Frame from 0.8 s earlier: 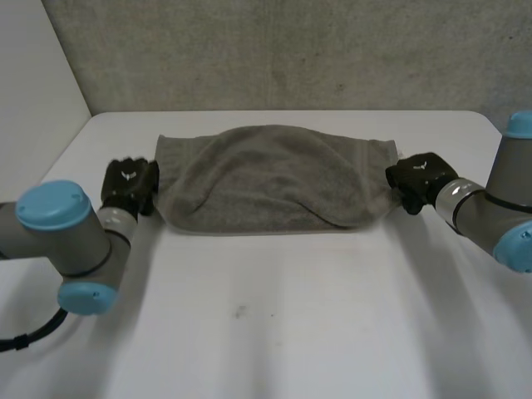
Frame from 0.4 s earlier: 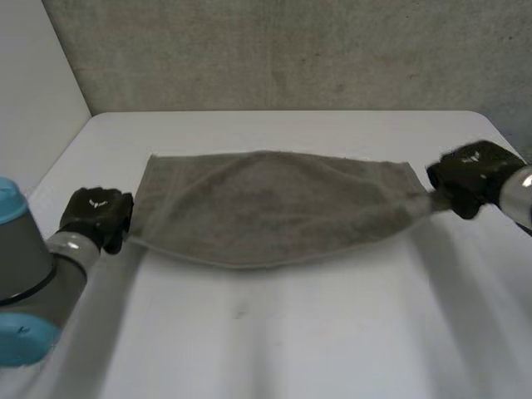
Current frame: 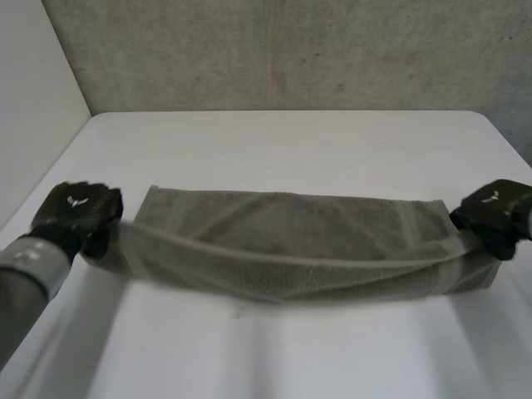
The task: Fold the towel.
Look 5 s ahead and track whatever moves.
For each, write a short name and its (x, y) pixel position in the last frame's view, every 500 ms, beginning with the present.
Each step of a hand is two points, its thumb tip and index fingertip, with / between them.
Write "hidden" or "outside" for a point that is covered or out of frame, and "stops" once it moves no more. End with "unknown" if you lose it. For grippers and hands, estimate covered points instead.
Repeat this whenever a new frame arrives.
gray towel: (293, 244) (295, 230) (295, 230) (295, 230) (303, 230) (372, 236) (354, 240) (321, 242) (292, 244) (269, 245) (269, 245)
left hand: (108, 240)/(116, 225) (159, 189)/(164, 176) (150, 191)/(160, 147) (140, 181)/(148, 106) (159, 176)/(167, 89) (173, 176)/(183, 86) (179, 174)/(189, 82) (186, 173)/(196, 79) (188, 173)/(198, 78) (192, 179)/(202, 87) (194, 178)/(202, 88)
right hand: (480, 244)/(460, 229) (430, 194)/(418, 180) (449, 181)/(436, 140) (470, 187)/(453, 124) (480, 224)/(465, 183) outside outside (359, 248)/(327, 195) (291, 269)/(261, 235) (248, 272)/(218, 235) (331, 200)/(308, 119)

